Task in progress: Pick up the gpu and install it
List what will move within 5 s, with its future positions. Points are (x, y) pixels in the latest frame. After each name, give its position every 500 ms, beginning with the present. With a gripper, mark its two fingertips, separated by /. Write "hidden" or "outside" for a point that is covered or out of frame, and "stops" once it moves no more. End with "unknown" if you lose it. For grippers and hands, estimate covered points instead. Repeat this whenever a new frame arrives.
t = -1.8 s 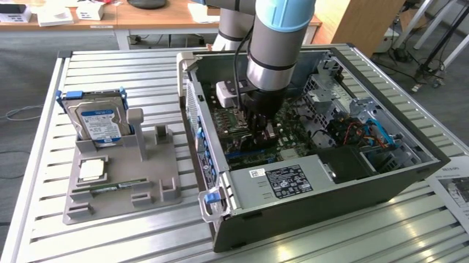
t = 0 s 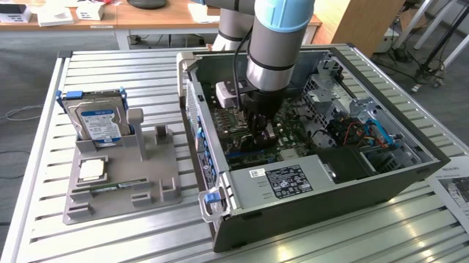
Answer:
gripper: (252, 140)/(255, 146) (252, 140)/(255, 146) (252, 140)/(255, 146) (252, 140)/(255, 146) (252, 140)/(255, 146) (252, 140)/(255, 146) (252, 139)/(255, 147) (251, 138)/(256, 148) (252, 135)/(257, 146) (253, 130)/(259, 140) (255, 125)/(260, 135)

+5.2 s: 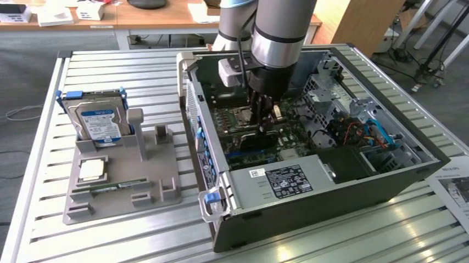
gripper: (255, 124)/(260, 135) (255, 124)/(260, 135) (255, 124)/(260, 135) (255, 125)/(260, 134) (257, 129)/(258, 131) (257, 130)/(257, 130) (257, 130)/(257, 130) (255, 130)/(256, 130) (251, 131)/(251, 131) stops

